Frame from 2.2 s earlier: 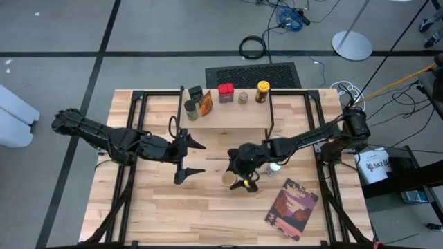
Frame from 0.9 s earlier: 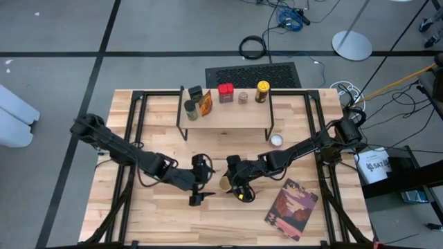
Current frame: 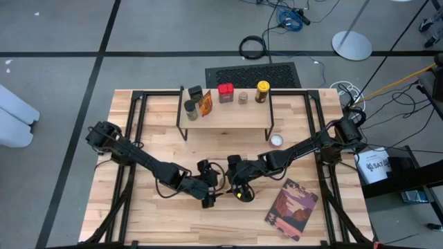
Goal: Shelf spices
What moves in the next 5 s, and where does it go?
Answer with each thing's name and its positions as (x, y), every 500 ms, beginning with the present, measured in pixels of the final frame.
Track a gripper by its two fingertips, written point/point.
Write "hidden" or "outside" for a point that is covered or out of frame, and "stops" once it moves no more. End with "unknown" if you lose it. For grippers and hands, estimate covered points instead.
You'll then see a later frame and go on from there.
tan-lidded spice jar: (227, 183) (228, 185) (229, 186) (230, 187) (231, 187) (227, 184) (218, 178) (197, 174) (187, 170) (179, 167) (175, 165)
robot's left gripper: (220, 174)/(223, 194) (223, 176)/(225, 195) (225, 178)/(227, 197) (228, 181)/(230, 200) (232, 180)/(235, 198) (233, 180)/(235, 194) (220, 171)/(222, 185) (196, 166)/(202, 180) (186, 166)/(194, 178) (176, 160)/(185, 170) (170, 160)/(181, 166)
robot's right gripper: (225, 192)/(222, 178) (227, 195)/(223, 181) (227, 197)/(223, 181) (232, 198)/(227, 181) (242, 196)/(237, 178) (242, 195)/(238, 177) (244, 187)/(241, 168) (249, 182)/(247, 164) (240, 173)/(239, 154) (232, 177)/(231, 158) (232, 177)/(231, 159)

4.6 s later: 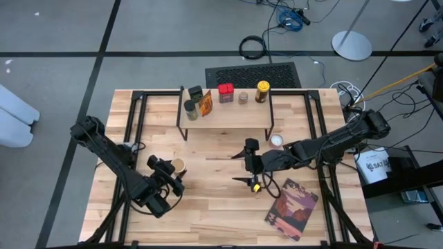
robot's left gripper: (176, 160)/(186, 170) (168, 159)/(180, 165) (169, 160)/(180, 166) (169, 161)/(181, 166) (170, 161)/(182, 167) (169, 161)/(182, 167) (169, 158)/(184, 166) (166, 153)/(181, 164) (162, 156)/(166, 175) (178, 160)/(170, 175) (179, 159)/(169, 173)
robot's right gripper: (232, 177)/(231, 159) (232, 177)/(231, 159) (232, 177)/(231, 159) (231, 179)/(230, 161) (232, 179)/(230, 161) (232, 179)/(230, 161) (232, 181)/(230, 162) (233, 182)/(231, 163) (233, 184)/(231, 166) stops

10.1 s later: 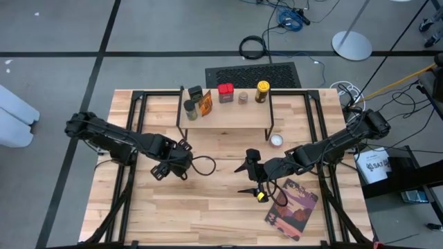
robot's left gripper: (183, 158)/(172, 169) (181, 159)/(172, 169) (179, 156)/(175, 169) (174, 155)/(180, 166) (161, 154)/(173, 160) (157, 154)/(169, 159) (155, 151)/(166, 157) (157, 153)/(168, 159) (157, 154)/(169, 160) (160, 154)/(172, 161) (161, 153)/(173, 160)
robot's right gripper: (238, 191)/(234, 172) (238, 191)/(234, 172) (238, 191)/(234, 172) (237, 191)/(233, 172) (242, 201)/(237, 182) (248, 212)/(241, 192) stops

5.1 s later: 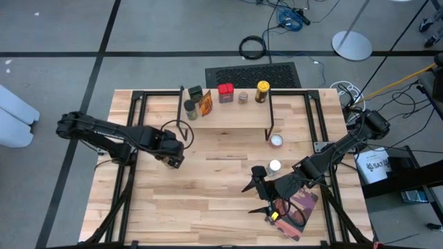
robot's left gripper: (163, 153)/(175, 160) (156, 149)/(168, 157) (165, 131)/(177, 142) (171, 122)/(176, 127) (174, 111)/(176, 114) (168, 99)/(176, 107) stops
robot's right gripper: (249, 212)/(242, 193) (249, 212)/(242, 193) (244, 203)/(239, 183) (246, 162)/(248, 142) (268, 123)/(273, 105) (267, 98)/(274, 82) (263, 85)/(268, 70) (267, 82)/(272, 68) (262, 91)/(265, 77) (260, 93)/(263, 79) (262, 96)/(265, 84)

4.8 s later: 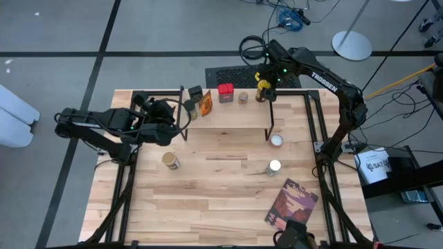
yellow-lidded spice bottle: (262, 91) (262, 91) (262, 92) (262, 93) (262, 93) (262, 103) (261, 112) (262, 123) (263, 133) (265, 144) hidden
robot's left gripper: (168, 99)/(175, 107) (168, 99)/(175, 107) (168, 99)/(175, 107) (168, 99)/(175, 107) (168, 99)/(175, 107) (168, 99)/(176, 107) (179, 101)/(186, 109) (185, 105)/(191, 114) (189, 114)/(194, 123) (190, 118)/(194, 128) (197, 129)/(200, 139)
robot's right gripper: (261, 95)/(264, 82) (263, 96)/(266, 84) (261, 95)/(264, 82) (261, 93)/(263, 85) (262, 96)/(263, 87) (261, 104)/(261, 94) (261, 114)/(263, 105) (264, 126)/(270, 118) (269, 134)/(277, 127) (268, 144)/(273, 135) (261, 155)/(258, 143)

